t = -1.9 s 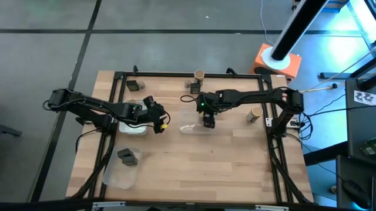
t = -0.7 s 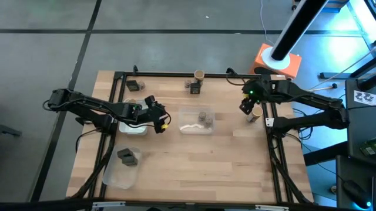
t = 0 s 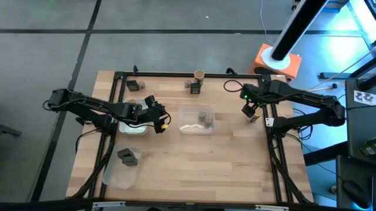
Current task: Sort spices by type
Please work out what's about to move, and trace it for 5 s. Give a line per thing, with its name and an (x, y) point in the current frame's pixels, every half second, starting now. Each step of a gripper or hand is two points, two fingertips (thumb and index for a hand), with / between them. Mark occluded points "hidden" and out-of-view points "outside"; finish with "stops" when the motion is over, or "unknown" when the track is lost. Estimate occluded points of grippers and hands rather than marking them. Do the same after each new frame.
tall spice jar with tan lid: (254, 114) (254, 114) hidden hidden hidden (241, 125) (225, 135) (208, 147) (199, 147) hidden (200, 143)
robot's left gripper: (165, 107)/(168, 116) (165, 107)/(168, 116) (165, 107)/(168, 116) (165, 107)/(168, 116) (165, 107)/(168, 116) (166, 109)/(169, 118) (166, 117)/(169, 126) (165, 127)/(168, 136) (164, 133)/(166, 142) stops
robot's right gripper: (249, 108)/(260, 98) (251, 114)/(262, 104) (250, 119)/(261, 110) (248, 120)/(258, 110) (249, 119)/(256, 112) (241, 121)/(247, 113) (227, 136)/(230, 127) (210, 151)/(211, 140) (198, 152)/(198, 140) (196, 148)/(197, 136) (199, 148)/(199, 136)

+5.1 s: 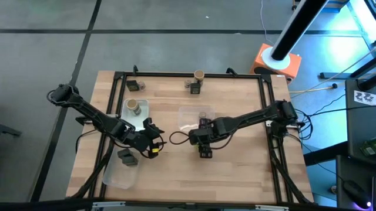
tall spice jar with tan lid: (200, 143) (200, 143) (200, 143) (200, 143) (200, 143) (200, 143) (200, 143) (200, 143) (200, 143) (190, 138) (168, 127)
robot's left gripper: (165, 133)/(167, 142) (168, 133)/(169, 143) (174, 132)/(176, 142) (183, 128)/(185, 137) (197, 130)/(198, 144) (203, 132)/(204, 147) (203, 134)/(204, 148) (204, 135)/(205, 149) (204, 137)/(205, 147) (195, 133)/(197, 143) (169, 119)/(174, 129)
robot's right gripper: (200, 147)/(200, 135) (209, 146)/(210, 133) (221, 149)/(224, 137) (219, 149)/(223, 139) (220, 145)/(225, 136) stops

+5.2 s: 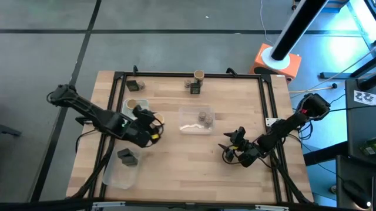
tall spice jar with tan lid: (158, 122) (140, 117) (134, 118) hidden hidden hidden hidden hidden (130, 117) stops
human hand: outside outside outside outside outside outside outside outside outside (159, 202)/(157, 194) (167, 189)/(166, 182)
robot's left gripper: (158, 114)/(164, 123) (140, 107)/(148, 114) (135, 107)/(143, 113) (134, 111)/(142, 117) (132, 111)/(142, 117) (135, 109)/(145, 118) (154, 109)/(162, 119) (172, 96)/(178, 107) (178, 85)/(182, 95) (183, 74)/(186, 85) (188, 78)/(189, 88)
robot's right gripper: (218, 144)/(224, 134) (218, 144)/(224, 134) (218, 144)/(224, 134) (218, 143)/(224, 134) (218, 143)/(224, 134) (218, 143)/(224, 134) (218, 142)/(224, 133) (219, 140)/(224, 130) (220, 131)/(226, 122) (223, 122)/(230, 114) (225, 121)/(231, 112)

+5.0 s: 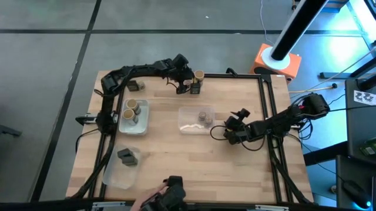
small spice jar with silver lid: (187, 84) (187, 84) (187, 84) (187, 84) (188, 84) (191, 92) hidden hidden hidden hidden (194, 117)
robot's left gripper: (188, 78)/(189, 88) (189, 80)/(189, 89) (189, 81)/(189, 90) (189, 82)/(189, 87) (189, 79)/(189, 84) (193, 85)/(192, 91) (199, 102)/(198, 108) (199, 110)/(198, 115) (197, 114)/(196, 119) stops

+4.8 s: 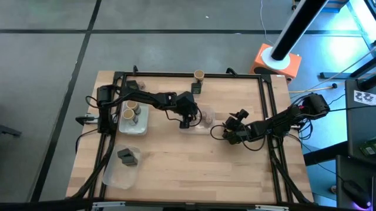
black spice tin: (196, 88) (196, 88) (196, 88) (196, 88) (196, 88) (196, 88) (196, 88) (196, 88) (196, 89) (197, 89) (191, 98)
robot's left gripper: (196, 113)/(195, 119) (197, 112)/(196, 120) (198, 109)/(197, 118) (197, 92)/(198, 102) (195, 84)/(197, 93) (193, 82)/(195, 90) (195, 81)/(196, 90) (195, 84)/(196, 92) (195, 86)/(196, 91) (196, 85)/(196, 89) (190, 92)/(191, 97)

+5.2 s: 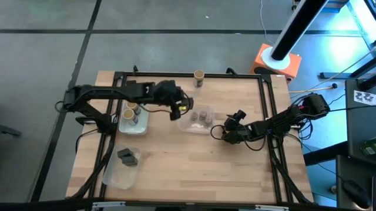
black spice tin: (188, 104) (173, 127) (159, 149) (144, 163) (130, 162) (130, 162) (129, 163) (127, 165) stops
robot's left gripper: (186, 99)/(186, 104) (176, 124)/(176, 129) (162, 147)/(162, 153) (140, 160)/(141, 165) (126, 162)/(128, 168) (128, 163)/(129, 168) (129, 162)/(131, 168) (126, 163)/(129, 171) (140, 146)/(143, 154) (148, 110)/(154, 119) (140, 82)/(148, 90)

